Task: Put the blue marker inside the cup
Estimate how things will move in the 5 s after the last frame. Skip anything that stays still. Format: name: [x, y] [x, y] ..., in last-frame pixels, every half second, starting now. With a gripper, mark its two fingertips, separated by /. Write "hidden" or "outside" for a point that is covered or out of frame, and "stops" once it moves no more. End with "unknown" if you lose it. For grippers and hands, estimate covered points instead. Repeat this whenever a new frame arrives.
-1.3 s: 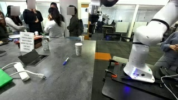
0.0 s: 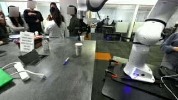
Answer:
blue and white marker: [66, 61] [66, 61] [66, 61] [66, 61] [66, 61] [66, 61] [66, 61] [60, 52] [69, 41] [73, 39] [76, 39]
gripper: [86, 38]/[79, 40] [76, 46]/[67, 48] [71, 55]/[61, 55] [70, 59]/[62, 58] [71, 61]/[63, 61] [69, 63]/[64, 63] [67, 63]/[65, 62] [60, 54]/[58, 54] [69, 44]/[67, 43] [73, 41]/[71, 40] [76, 40]/[75, 39]

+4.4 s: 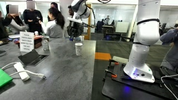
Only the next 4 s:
blue and white marker: [72, 39] [76, 39] [77, 39] [77, 40] [78, 42] [79, 45] [79, 48] hidden hidden
gripper: [72, 41]/[70, 40] [75, 41]/[74, 40] [77, 40]/[76, 39] [76, 40]/[75, 39] [77, 41]/[76, 40] [78, 42]/[77, 40] [80, 43]/[75, 39] [84, 42]/[76, 40] [86, 37]/[78, 37]

